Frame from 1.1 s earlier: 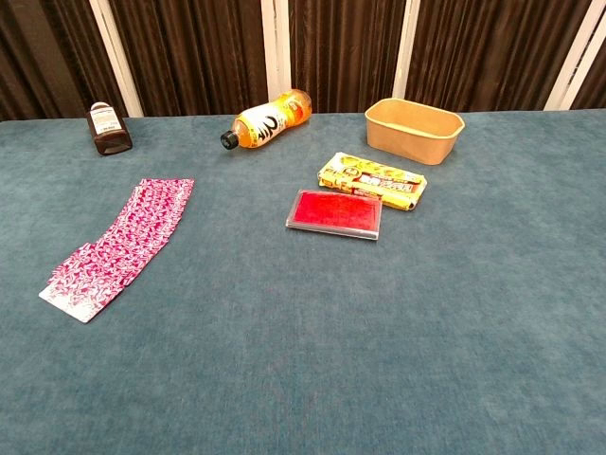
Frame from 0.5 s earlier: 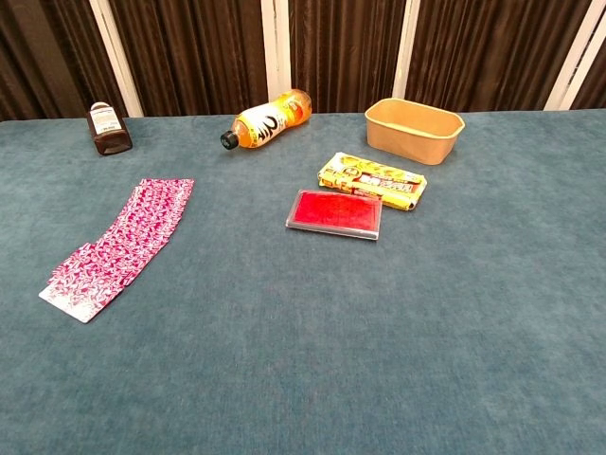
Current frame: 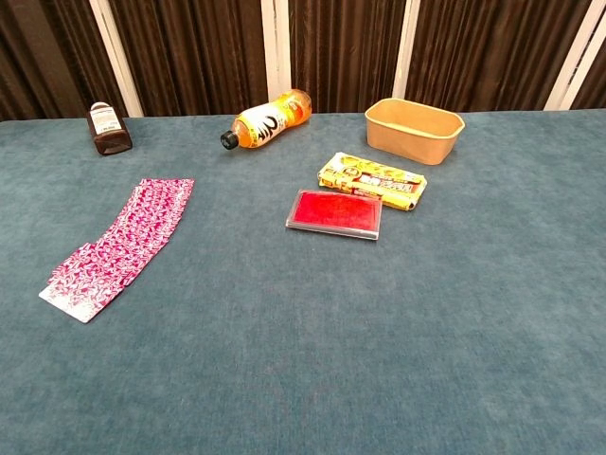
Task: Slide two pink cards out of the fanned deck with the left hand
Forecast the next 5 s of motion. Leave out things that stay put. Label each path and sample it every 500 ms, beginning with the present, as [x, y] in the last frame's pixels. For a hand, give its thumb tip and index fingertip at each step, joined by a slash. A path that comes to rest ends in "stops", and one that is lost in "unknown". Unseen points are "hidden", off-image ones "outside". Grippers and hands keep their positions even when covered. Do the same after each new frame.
pink patterned playing card: [81, 292] [81, 292] [81, 292] [81, 292] [81, 292] [77, 300] [43, 318] [7, 343] [0, 358] stops
left robot hand: outside outside [0, 300]/[16, 253] [0, 318]/[59, 273] [0, 332]/[73, 291] [0, 341]/[68, 300] [0, 360]/[34, 319] outside [0, 337]/[5, 291] [0, 323]/[40, 280] [11, 318]/[77, 279]

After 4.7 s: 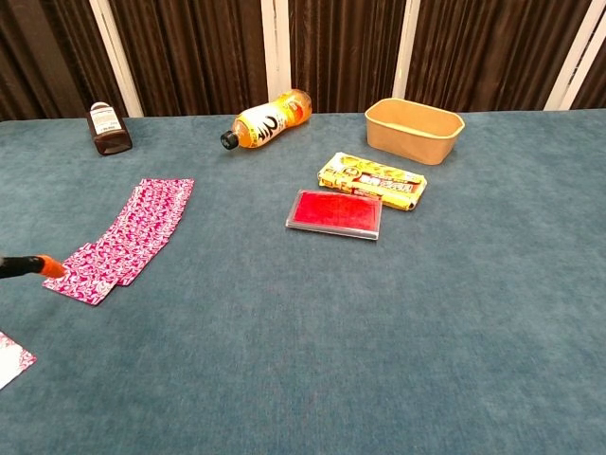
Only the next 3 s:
pink patterned playing card: [83, 278] [83, 278] [59, 281] [17, 280] [0, 285] stops
left robot hand: [0, 314]/[63, 273] [19, 320]/[86, 282] [0, 324]/[62, 286] [0, 322]/[18, 284] outside outside outside

